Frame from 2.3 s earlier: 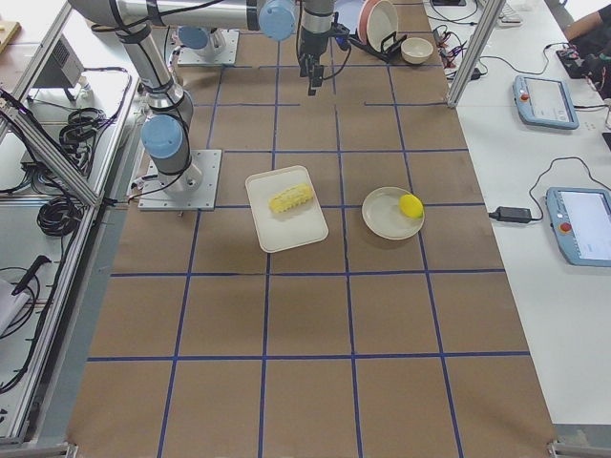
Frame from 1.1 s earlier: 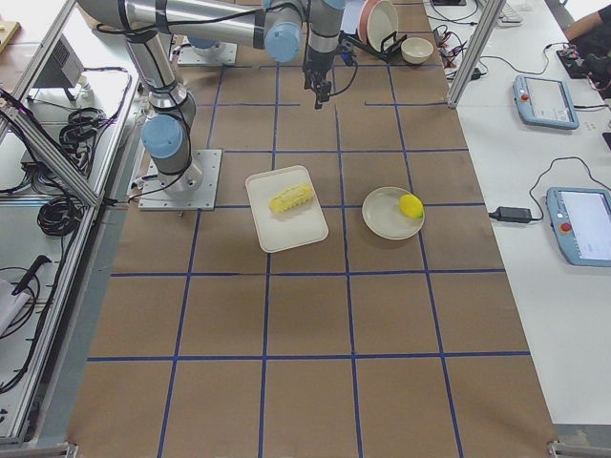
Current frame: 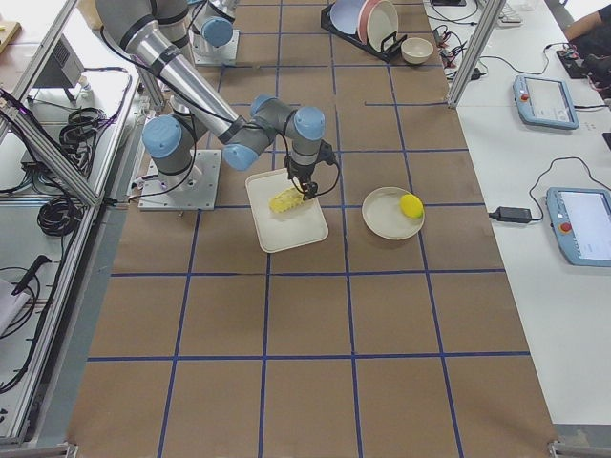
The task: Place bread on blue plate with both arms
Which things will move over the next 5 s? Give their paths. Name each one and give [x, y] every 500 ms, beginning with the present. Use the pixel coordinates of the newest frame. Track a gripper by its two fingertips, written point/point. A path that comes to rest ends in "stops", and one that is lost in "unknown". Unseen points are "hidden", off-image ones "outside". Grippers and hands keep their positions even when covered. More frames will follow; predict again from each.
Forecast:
yellow bread roll: [290, 198] [290, 198] [294, 194] [301, 188] [312, 165] [316, 122] [315, 100] [313, 97] [316, 93] [327, 89] [335, 94]
blue plate: [348, 15] [348, 15] [347, 13] [345, 10] [340, 5] [329, 17] [327, 43] [333, 74] [337, 97] [336, 101] [335, 102]
left gripper: [308, 198]/[303, 190] [302, 200]/[296, 192] [303, 197]/[298, 189] [312, 190]/[307, 182] [321, 166]/[317, 159] [323, 123]/[320, 116] [322, 101]/[319, 95] [320, 98]/[318, 92] [322, 94]/[320, 89] [334, 90]/[331, 85] [341, 94]/[337, 87]

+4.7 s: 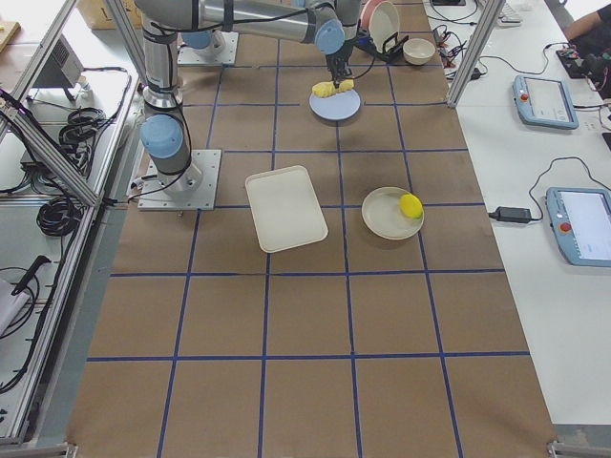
yellow bread roll: [332, 88] [337, 98] [341, 105] stops
left gripper: [339, 89]/[336, 83] [342, 97]/[338, 91] [343, 103]/[340, 96] [343, 104]/[339, 96] [342, 104]/[339, 96] [327, 102]/[324, 94] [316, 101]/[313, 92] [313, 99]/[310, 91] [317, 97]/[314, 89] [326, 95]/[323, 87] [335, 105]/[332, 98]

